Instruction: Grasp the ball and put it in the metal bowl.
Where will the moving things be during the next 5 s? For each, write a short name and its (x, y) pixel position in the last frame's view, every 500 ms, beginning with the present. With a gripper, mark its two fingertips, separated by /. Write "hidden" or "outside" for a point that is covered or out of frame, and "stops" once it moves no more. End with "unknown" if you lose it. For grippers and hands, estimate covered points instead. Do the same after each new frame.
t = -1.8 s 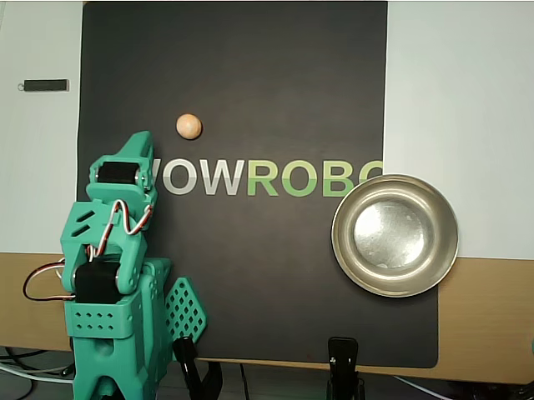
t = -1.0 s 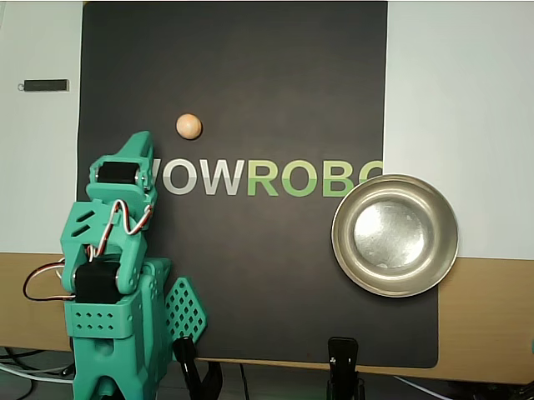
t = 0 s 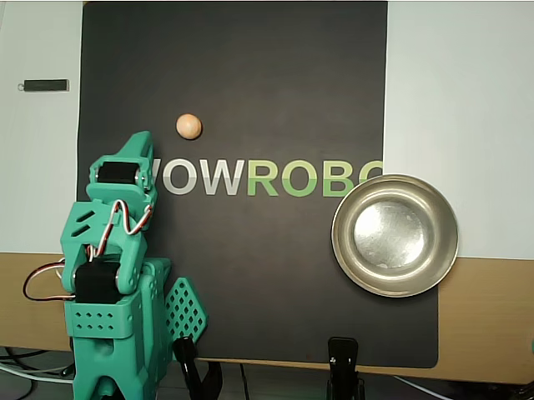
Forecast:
green robot gripper: (143, 132)/(146, 138) (143, 132)/(146, 138) (143, 132)/(146, 138) (143, 132)/(146, 138) (143, 133)/(146, 138) (142, 139)/(145, 144) (138, 144)/(141, 150) (140, 134)/(143, 141) (143, 124)/(146, 134) (149, 118)/(151, 135) (155, 111)/(157, 135)

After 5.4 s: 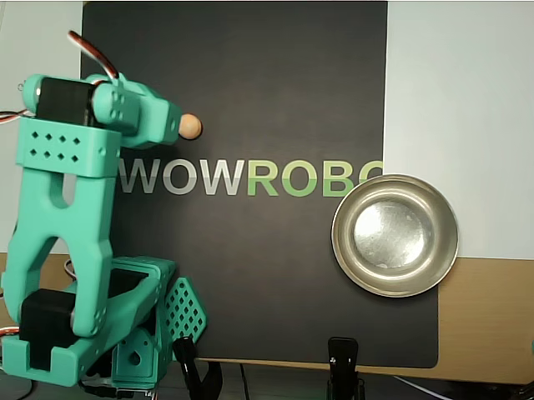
green robot gripper: (160, 105)/(162, 136) (165, 107)/(166, 137) (172, 107)/(171, 138) (181, 109)/(180, 140) (187, 111)/(185, 142) (188, 110)/(186, 140) stops

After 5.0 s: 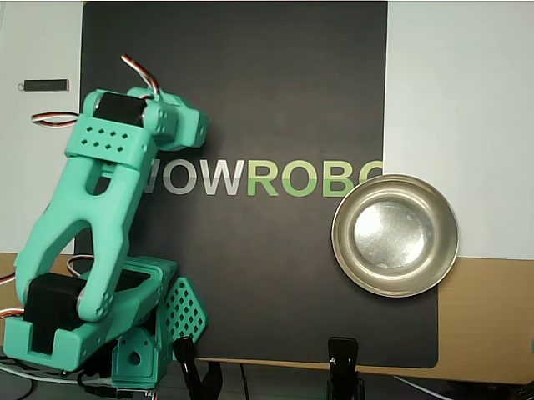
small wooden ball: hidden hidden hidden hidden hidden hidden hidden hidden (201, 105) (209, 92) (223, 88)
green robot gripper: (192, 112)/(189, 142) (193, 111)/(189, 141) (194, 109)/(190, 139) (193, 113)/(190, 140) (193, 115)/(189, 141) (194, 113)/(190, 137) (195, 109)/(191, 133) (197, 105)/(193, 129) (201, 93)/(200, 118) (202, 82)/(212, 104) (215, 76)/(224, 101)

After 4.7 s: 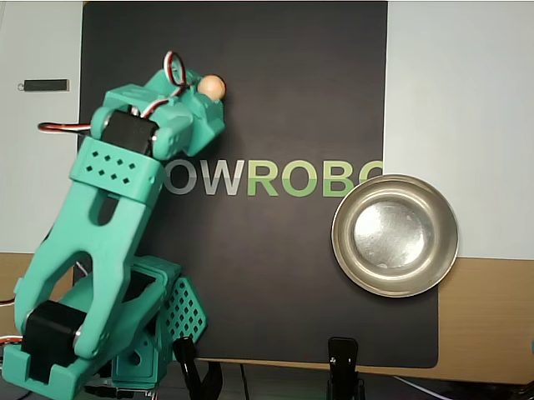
small wooden ball: (212, 88) (231, 88) (249, 86) (276, 89) (323, 129) (367, 179) hidden hidden hidden hidden hidden
green robot gripper: (203, 78)/(217, 100) (223, 75)/(229, 102) (244, 69)/(246, 97) (275, 71)/(271, 99) (327, 115)/(317, 139) (373, 170)/(360, 189) (412, 189)/(396, 204) (441, 202)/(423, 215) (421, 206)/(402, 218) (392, 214)/(373, 226) (396, 218)/(376, 229)

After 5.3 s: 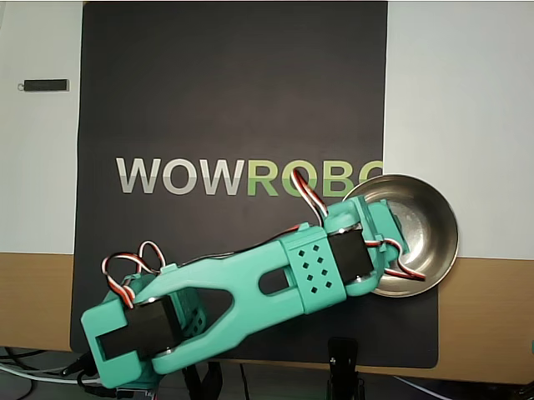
green robot gripper: (398, 221)/(377, 232) (398, 221)/(377, 231) (399, 221)/(378, 232) (402, 223)/(381, 233) (406, 223)/(384, 233) (406, 223)/(384, 233) (406, 223)/(384, 233) (408, 223)/(384, 233) (411, 222)/(384, 234) stops

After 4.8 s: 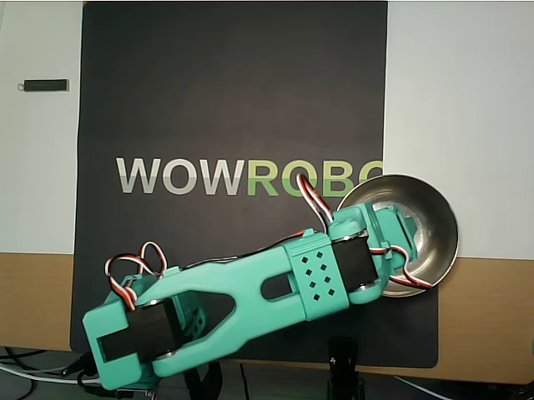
green robot gripper: (415, 225)/(385, 237) (406, 228)/(385, 237) (398, 231)/(385, 237) (380, 220)/(372, 224) (346, 188)/(340, 192) (296, 145)/(291, 151) (207, 99)/(204, 106) (136, 89)/(135, 97) (114, 98)/(115, 106) (115, 109)/(116, 116) (113, 112)/(116, 118)

